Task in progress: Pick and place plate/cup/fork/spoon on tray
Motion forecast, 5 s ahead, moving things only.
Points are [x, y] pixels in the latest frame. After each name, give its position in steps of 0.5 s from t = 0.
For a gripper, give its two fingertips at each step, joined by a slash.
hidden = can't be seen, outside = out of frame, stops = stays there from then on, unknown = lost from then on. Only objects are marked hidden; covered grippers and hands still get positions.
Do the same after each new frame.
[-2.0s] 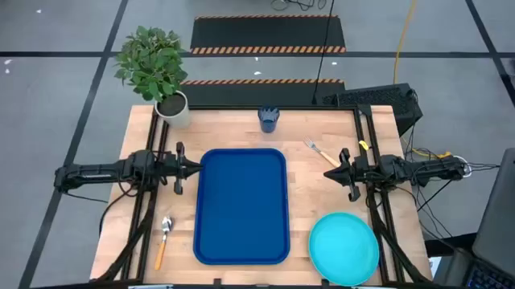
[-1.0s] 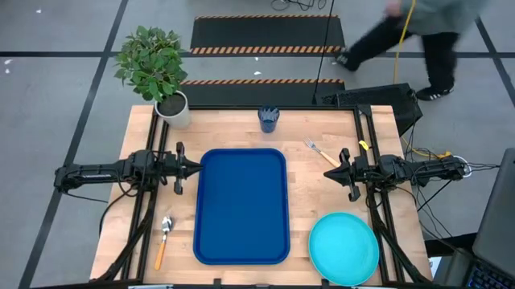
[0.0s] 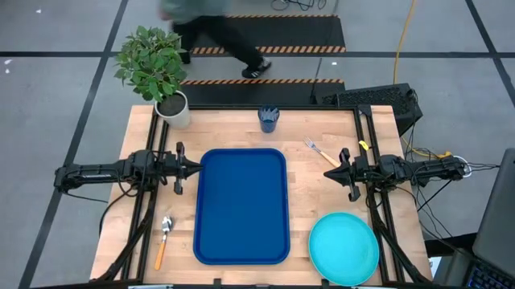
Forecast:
blue plastic tray: [242, 206] [242, 206] [242, 206] [242, 206] [242, 206] [242, 206] [242, 207] [241, 210] [240, 214] [239, 216] [236, 214]
robot's left gripper: [205, 167]/[205, 169] [204, 165]/[204, 167] [199, 159]/[198, 160] [202, 153]/[202, 154] [216, 160]/[216, 162] [206, 177]/[208, 179] [193, 193]/[203, 197] [196, 193]/[205, 197] [195, 195]/[203, 199] [201, 191]/[203, 193] [207, 179]/[209, 180]

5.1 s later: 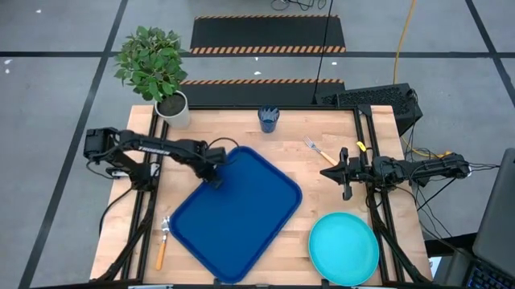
blue plastic tray: [236, 214] [240, 205] [239, 204] [246, 198] [251, 192] [243, 193] [247, 186] [252, 183] stops
robot's left gripper: [209, 176]/[210, 178] [216, 165]/[217, 167] [224, 158]/[225, 160] [240, 157]/[241, 158] [249, 148]/[250, 150] [249, 149]/[248, 151] [255, 142]/[254, 144] [258, 139]/[257, 141] [257, 137]/[257, 143] [229, 143]/[230, 150] [202, 154]/[203, 160]

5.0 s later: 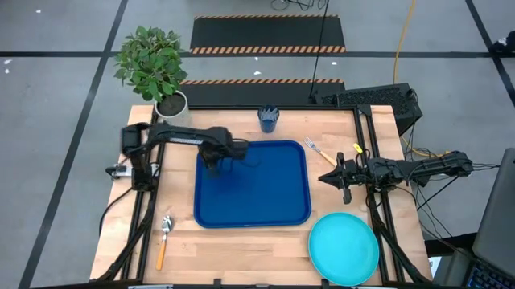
robot's left gripper: [202, 154]/[203, 159] [187, 167]/[187, 167] [189, 178]/[189, 178] [199, 174]/[199, 174] [191, 174]/[191, 174] [211, 156]/[211, 157] [229, 152]/[231, 158] [229, 155]/[230, 161] [229, 157]/[230, 163] stops
robot's right gripper: [319, 179]/[319, 179] [318, 179]/[318, 179] [318, 178]/[318, 178] [318, 179]/[318, 179] [318, 179]/[318, 179] [319, 176]/[319, 176] [316, 172]/[316, 169] [325, 195]/[324, 191] [332, 218]/[331, 215] [326, 218]/[325, 215] [328, 217]/[327, 214]

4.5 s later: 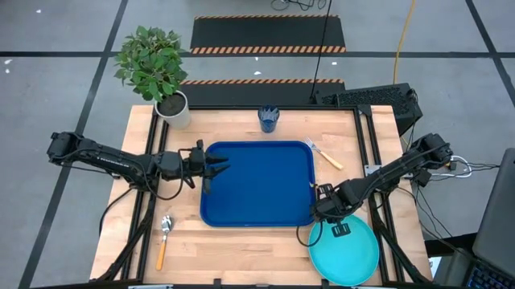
turquoise plate: [344, 249] [344, 250] [345, 252] [337, 241] [329, 230] [321, 219] [300, 203] [285, 192] [268, 185] [253, 184] [254, 183]
robot's left gripper: [229, 160]/[230, 166] [229, 160]/[230, 166] [229, 160]/[230, 166] [229, 160]/[230, 166] [229, 160]/[230, 166] [229, 164]/[230, 170] [225, 165]/[226, 171] [212, 159]/[213, 166] [212, 163]/[213, 169] stops
robot's right gripper: [326, 218]/[325, 215] [328, 217]/[327, 214] [331, 219]/[331, 219] [327, 215]/[327, 215] [321, 201]/[321, 201] [306, 184]/[306, 184] [288, 171]/[288, 171] [271, 160]/[271, 160] [264, 154]/[264, 154] [262, 153]/[262, 153] [274, 164]/[274, 164]

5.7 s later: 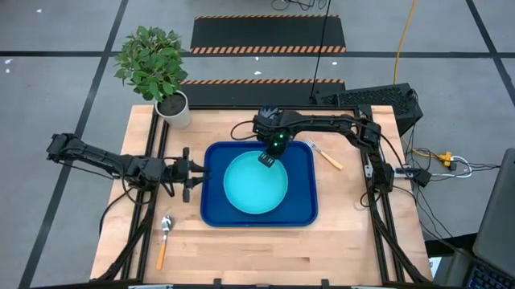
robot's left gripper: [212, 172]/[212, 178] [212, 173]/[212, 179] [211, 166]/[212, 172] [210, 153]/[212, 158] [203, 126]/[205, 131] [215, 132]/[217, 137] [211, 124]/[214, 130] stops
robot's right gripper: [273, 158]/[273, 158] [271, 159]/[275, 156] [275, 145]/[278, 140] [274, 131]/[275, 124] [274, 121]/[275, 114] [272, 118]/[272, 113] [264, 107]/[264, 102] [266, 117]/[265, 112] [273, 123]/[273, 117] stops

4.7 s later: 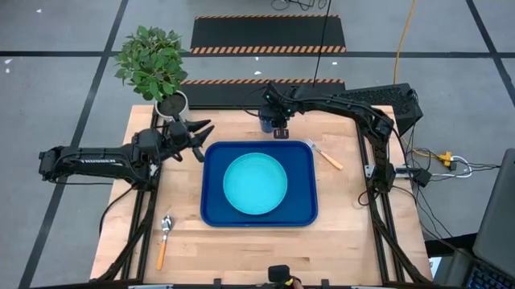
translucent blue cup: [269, 120] [271, 121] hidden hidden [275, 119] [280, 124] [287, 131] [291, 138] [295, 145] stops
robot's right gripper: [272, 123]/[272, 118] [272, 126]/[272, 122] [273, 124]/[273, 122] [274, 123]/[274, 123] [275, 123]/[275, 123] [282, 129]/[282, 129] [288, 140]/[288, 140] [292, 148]/[292, 148] [291, 154]/[291, 154] stops

